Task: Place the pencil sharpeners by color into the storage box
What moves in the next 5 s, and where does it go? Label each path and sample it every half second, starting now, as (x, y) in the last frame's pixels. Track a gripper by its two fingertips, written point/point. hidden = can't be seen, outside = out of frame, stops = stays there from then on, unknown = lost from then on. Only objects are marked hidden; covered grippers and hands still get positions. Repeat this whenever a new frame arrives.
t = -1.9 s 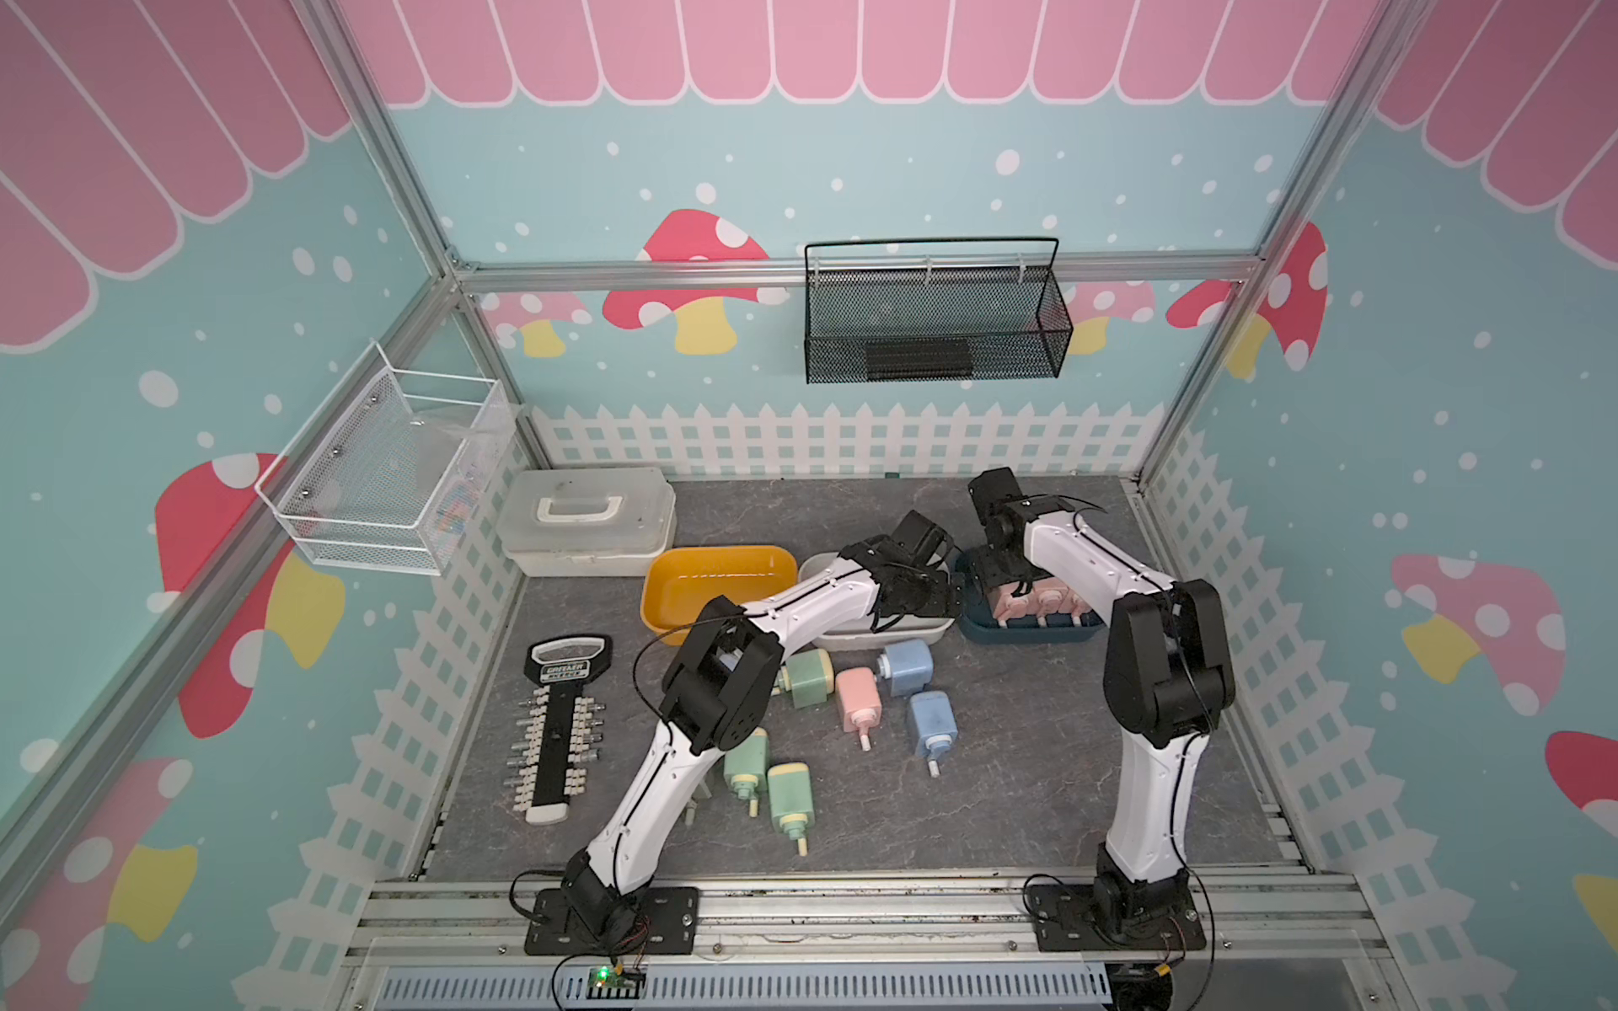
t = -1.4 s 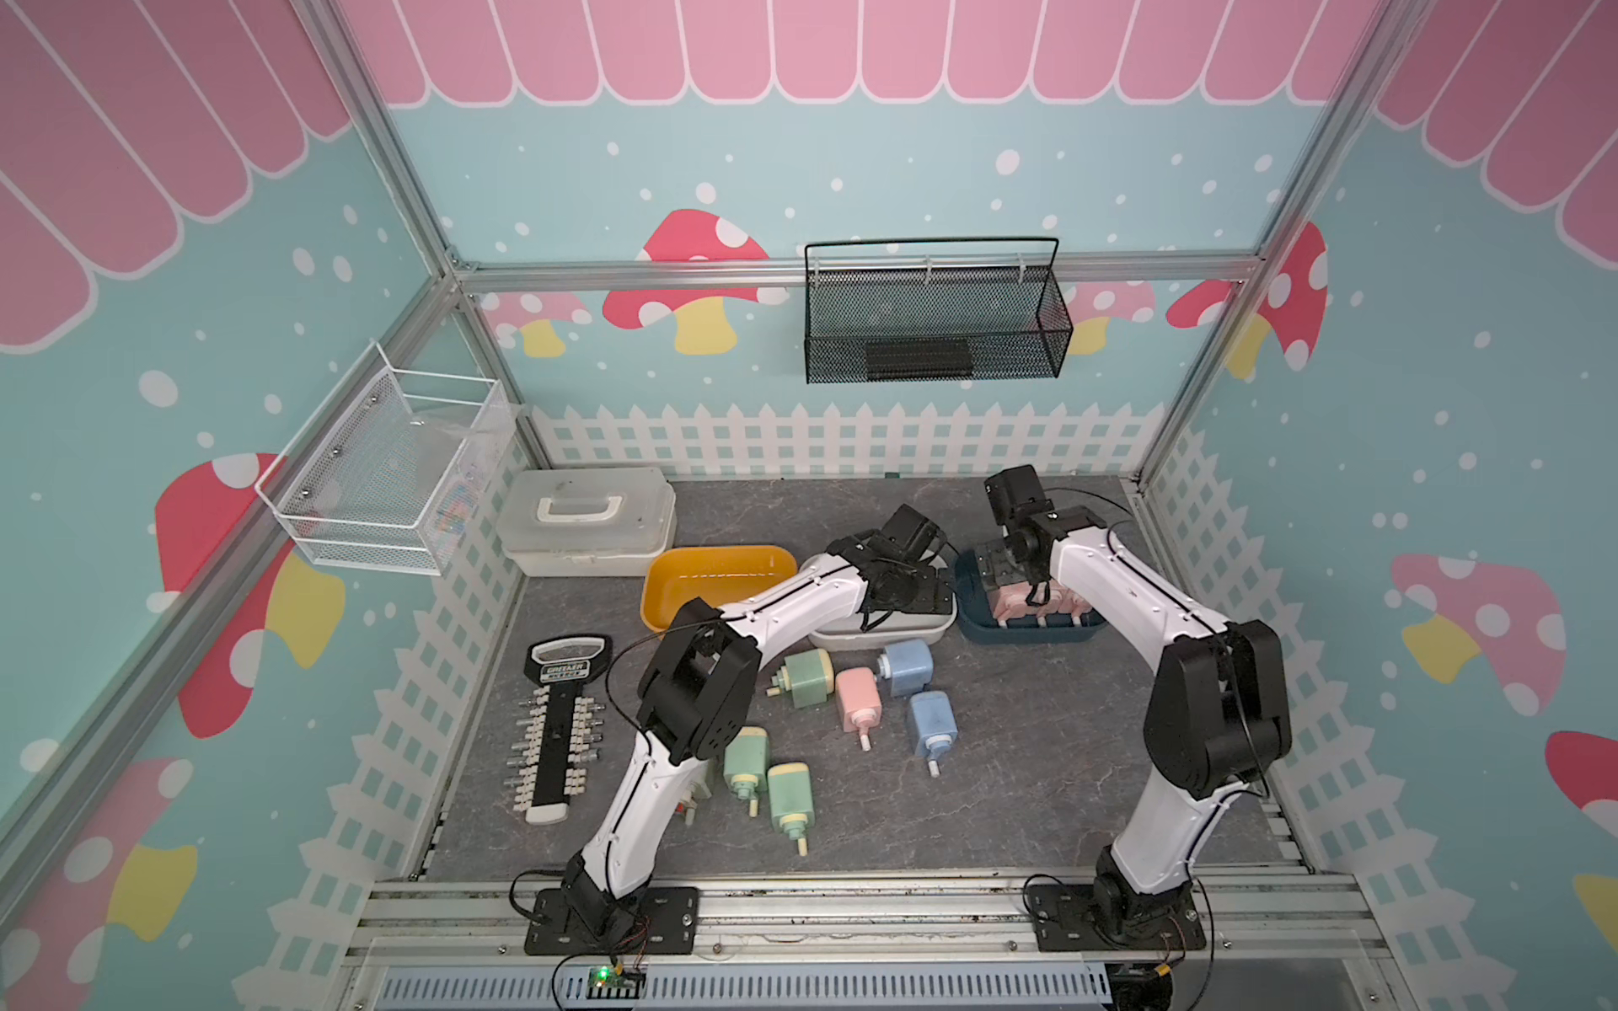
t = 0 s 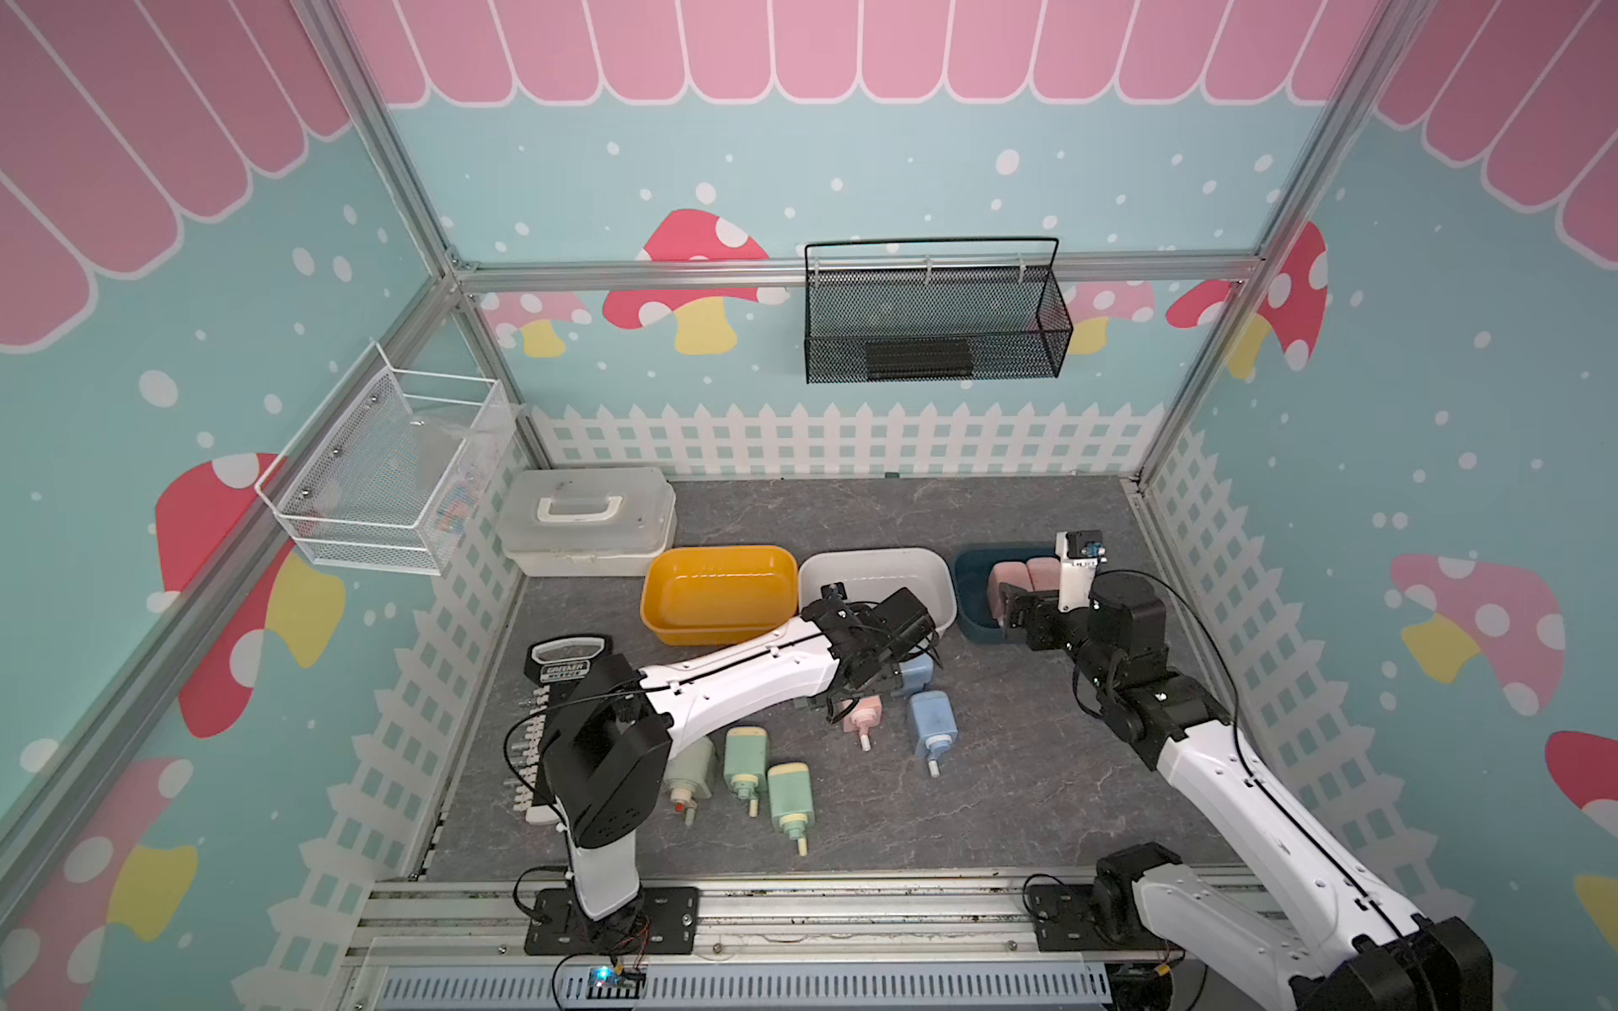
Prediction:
pink pencil sharpener: (859, 703) (859, 703) (858, 701) (853, 695) (848, 689) (842, 674) (837, 646) (833, 635) stops
robot's left gripper: (824, 684)/(877, 672) (826, 681)/(872, 667) (835, 688)/(873, 678) (837, 687)/(870, 678) (824, 686)/(860, 677) (811, 645)/(844, 628) (801, 630)/(825, 600) (798, 635)/(816, 600) (800, 639)/(816, 605) (802, 639)/(817, 604) (776, 622)/(819, 570)
robot's right gripper: (1004, 586)/(1070, 582) (1003, 595)/(1070, 590) (1000, 597)/(1066, 592) (994, 599)/(1059, 592) (964, 615)/(1020, 592) (920, 653)/(961, 601) (873, 686)/(898, 618) (833, 664)/(855, 604) (815, 655)/(834, 608) (814, 649)/(830, 612) (821, 641)/(838, 606)

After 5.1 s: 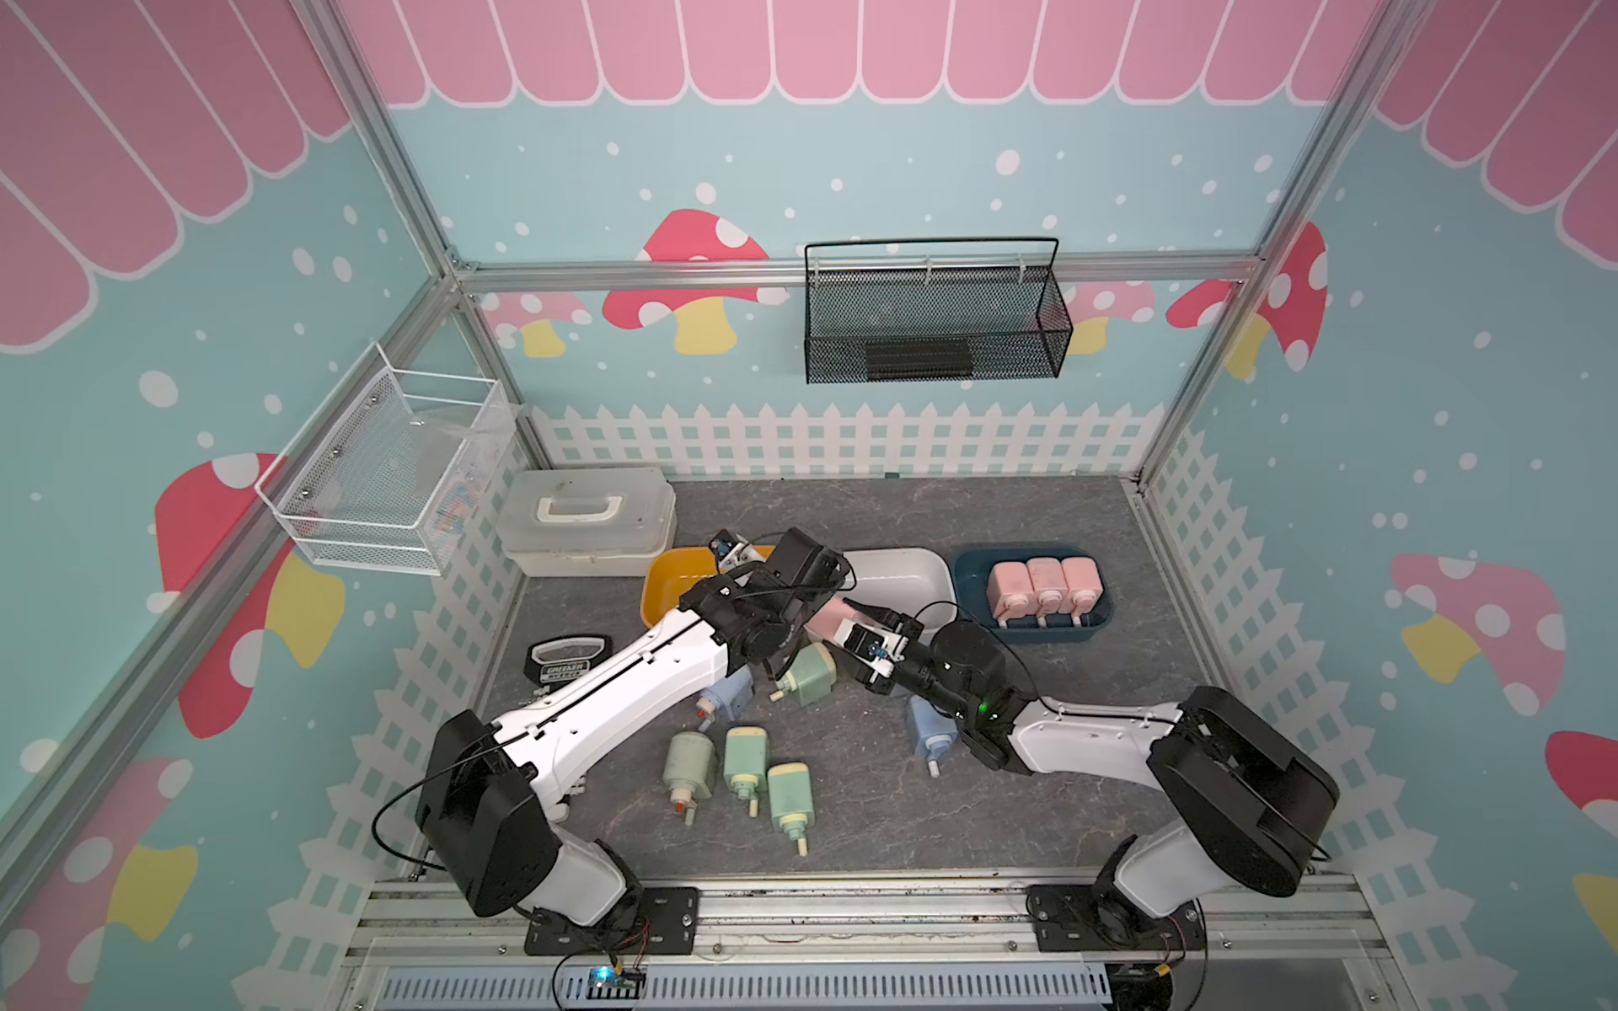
pink pencil sharpener: (832, 622) (938, 569) (962, 571) (981, 574) (975, 569) (974, 573) (977, 583) stops
robot's left gripper: (773, 616)/(820, 568) (783, 610)/(839, 580) (814, 611)/(871, 592) (830, 619)/(886, 606) (834, 627)/(890, 616) (835, 623)/(892, 612) (835, 625)/(891, 614) (833, 624)/(889, 612) (801, 621)/(857, 606) (783, 603)/(836, 591) (798, 614)/(849, 603)
robot's right gripper: (827, 637)/(846, 604) (923, 578)/(955, 561) (961, 571)/(995, 565) (969, 575)/(1002, 571) (964, 571)/(997, 567) (962, 575)/(994, 572) (962, 574)/(994, 571) (959, 574)/(1006, 570) (959, 562)/(1020, 555) (959, 599)/(1020, 586) (957, 613)/(1017, 599)

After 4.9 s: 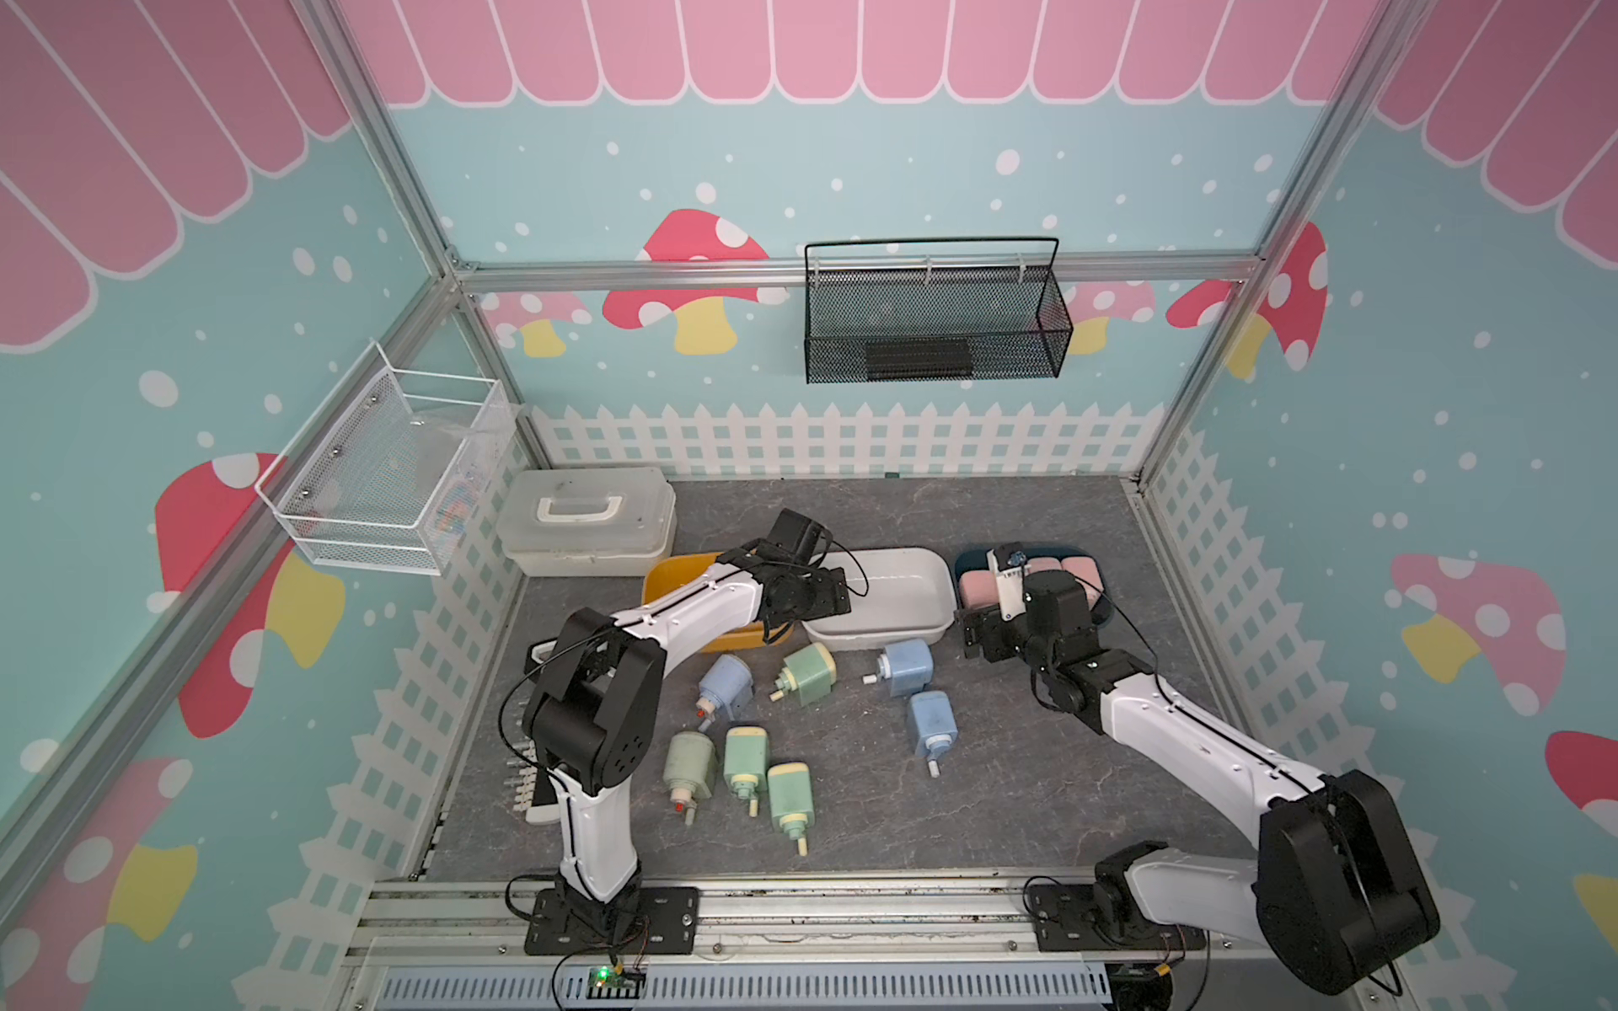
robot's left gripper: (797, 612)/(847, 600) (794, 613)/(847, 605) (796, 592)/(848, 589) (792, 596)/(845, 598) (773, 601)/(830, 608) (761, 637)/(815, 661) (768, 645)/(814, 684) (763, 657)/(802, 699) (774, 650)/(806, 692) (778, 656)/(805, 693) (786, 643)/(813, 682)
robot's right gripper: (958, 613)/(1018, 599) (955, 615)/(1013, 600) (954, 616)/(1012, 601) (949, 619)/(1006, 602) (942, 622)/(997, 599) stops

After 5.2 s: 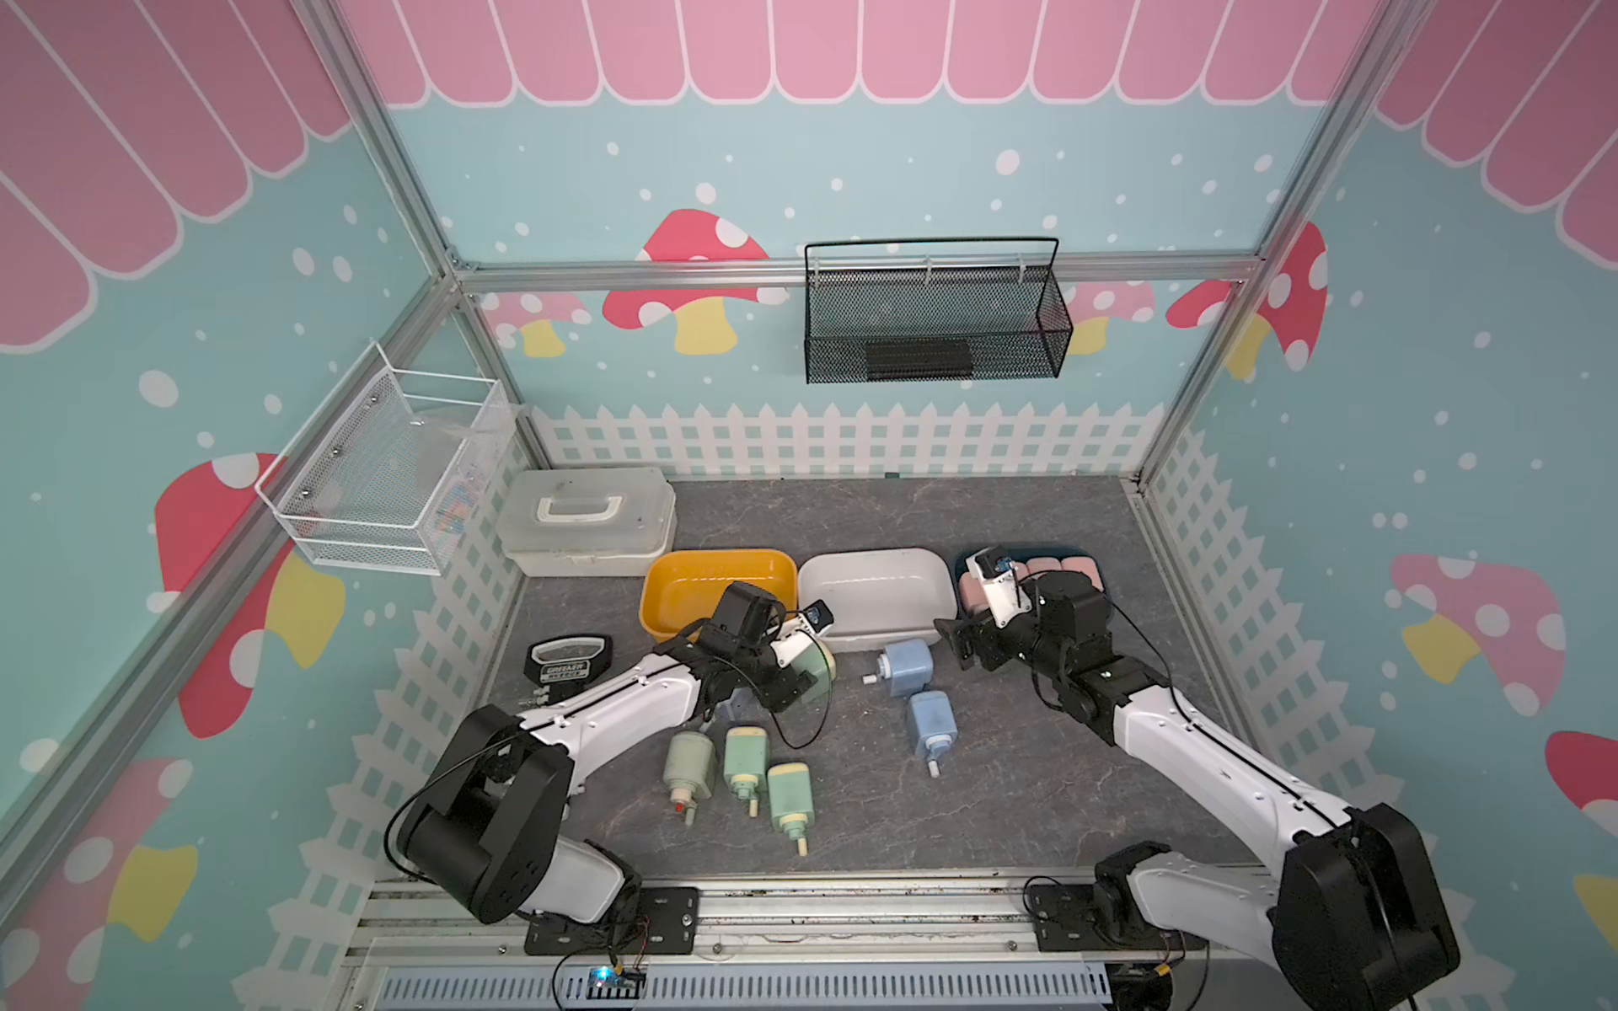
green pencil sharpener: (806, 672) (809, 672) (812, 667) (824, 647) hidden hidden (930, 604) stops
robot's left gripper: (788, 643)/(813, 682) (796, 658)/(812, 686) (796, 654)/(819, 680) (823, 599)/(856, 613) (875, 580)/(909, 585) (892, 568)/(925, 562) (904, 581)/(935, 573) (912, 593)/(943, 590) (909, 596)/(952, 594) (910, 596)/(968, 594) (913, 601)/(971, 600)
robot's right gripper: (938, 621)/(989, 590) (938, 622)/(990, 591) (939, 621)/(991, 590) (943, 619)/(999, 596) (957, 611)/(1015, 600) (980, 605)/(1038, 605) (990, 622)/(1049, 622) stops

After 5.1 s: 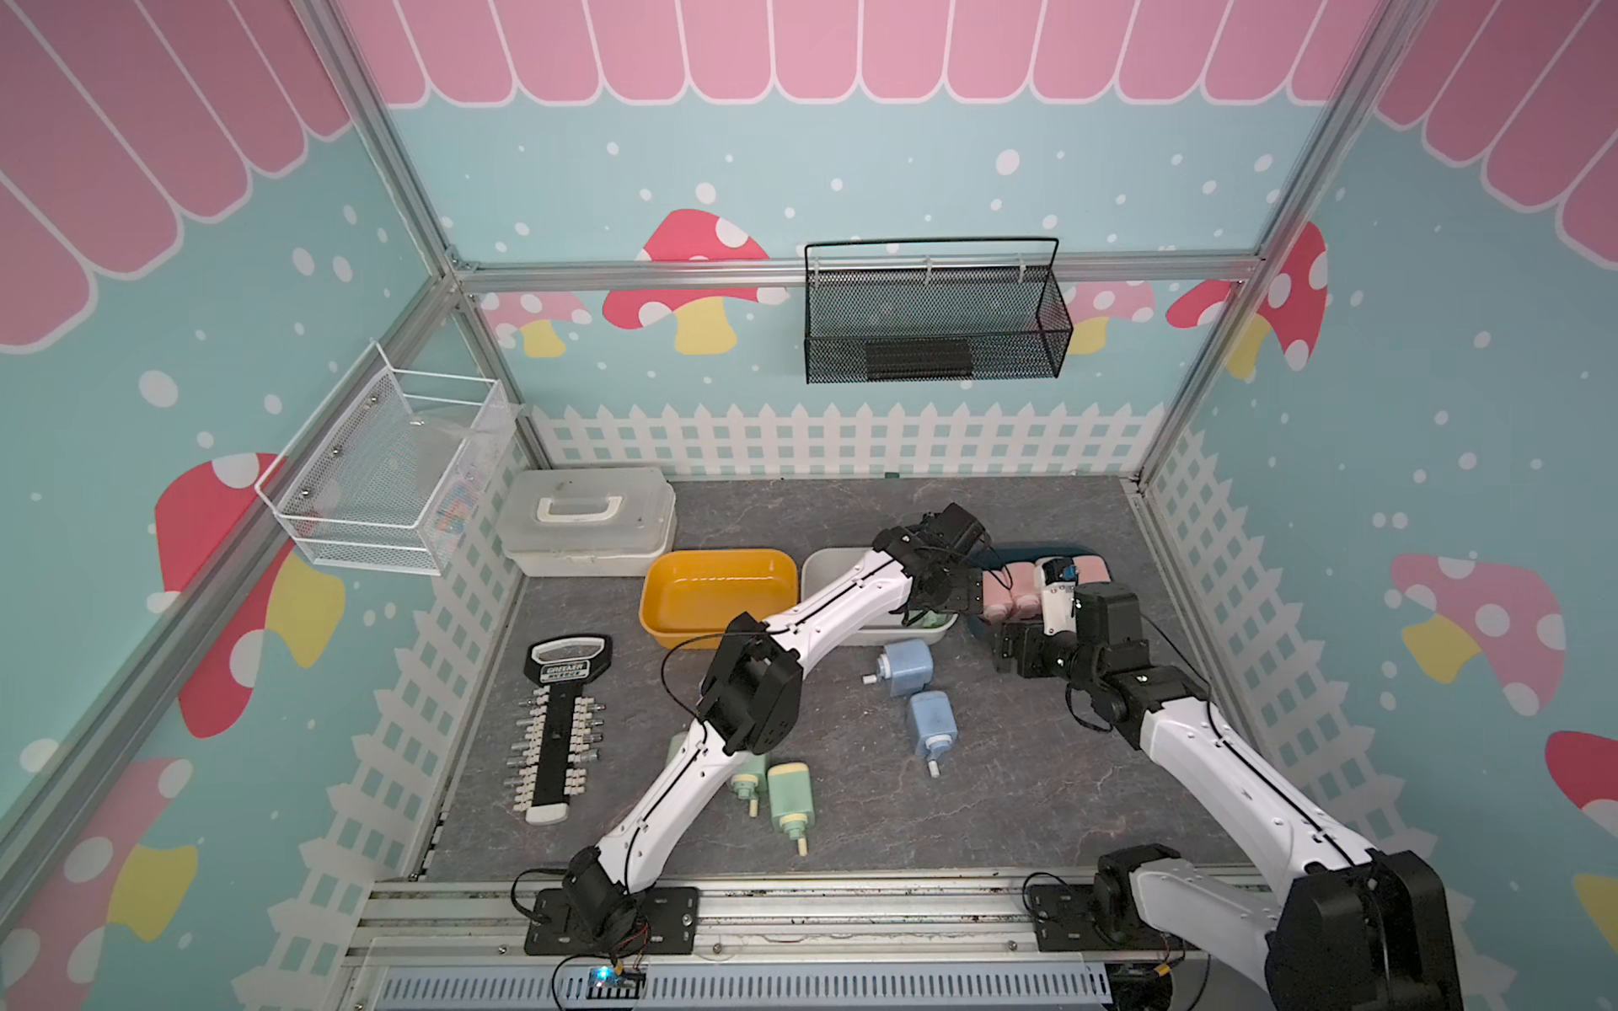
robot's left gripper: (913, 600)/(971, 599) (895, 589)/(952, 584) (878, 590)/(932, 581) (809, 583)/(863, 568) (766, 605)/(819, 586) (761, 603)/(814, 583) (756, 605)/(809, 589) (778, 612)/(830, 597) (803, 606)/(855, 592) (787, 599)/(841, 587) (751, 634)/(812, 622)
robot's right gripper: (985, 632)/(1042, 631) (967, 627)/(1020, 622) (949, 608)/(996, 599) (945, 594)/(970, 592) (955, 596)/(973, 594) (955, 597)/(968, 596) (958, 595)/(966, 595) (957, 590)/(965, 591) (952, 590)/(964, 591) (950, 580)/(975, 581) (908, 587)/(964, 579)

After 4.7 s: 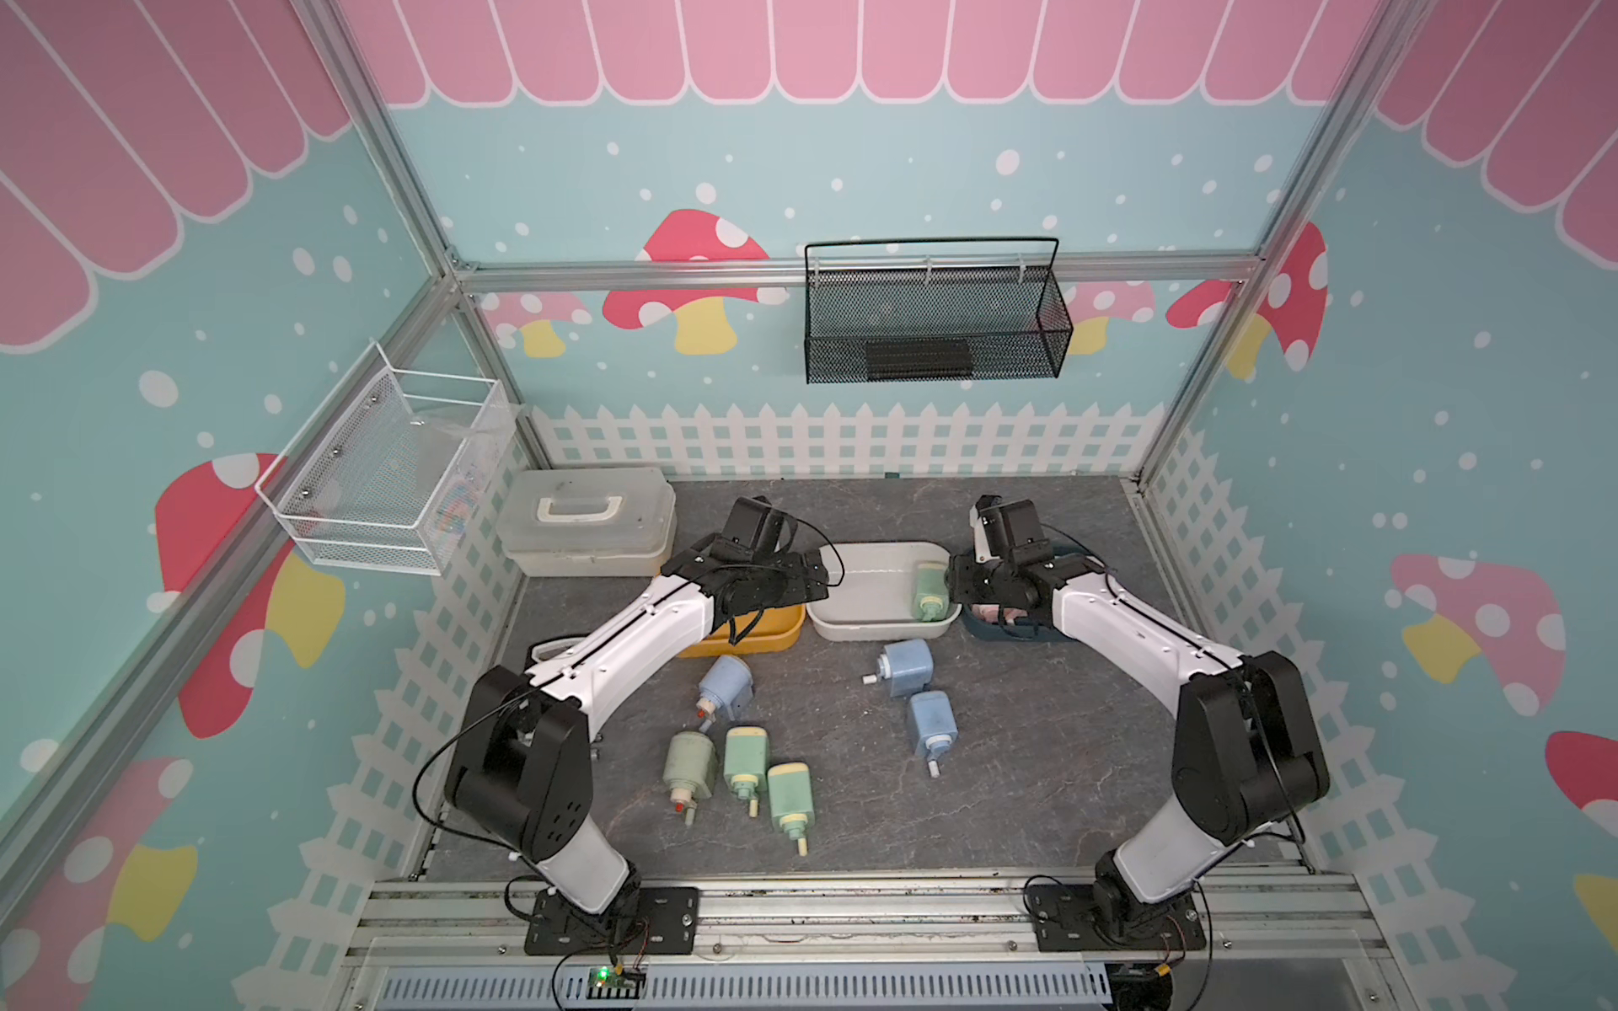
green pencil sharpener: (791, 801) (791, 801) (791, 801) (791, 801) (791, 801) (791, 801) (805, 798) (812, 776) (831, 698) (844, 626) (861, 595)
robot's left gripper: (768, 590)/(826, 578) (758, 673)/(823, 666) (750, 736)/(818, 725) (754, 773)/(823, 771) (767, 794)/(831, 793) (768, 804)/(815, 801) (787, 799)/(826, 800) (796, 772)/(834, 776) (821, 698)/(860, 703) (829, 617)/(867, 623) (837, 582)/(872, 582)
robot's right gripper: (947, 578)/(983, 578) (885, 588)/(936, 578) (864, 584)/(912, 576) (867, 585)/(917, 576) (882, 586)/(934, 574) (918, 594)/(975, 579) (943, 598)/(1004, 586) (963, 608)/(1026, 600) (946, 625)/(1004, 607) (943, 652)/(998, 637) (948, 656)/(1003, 638)

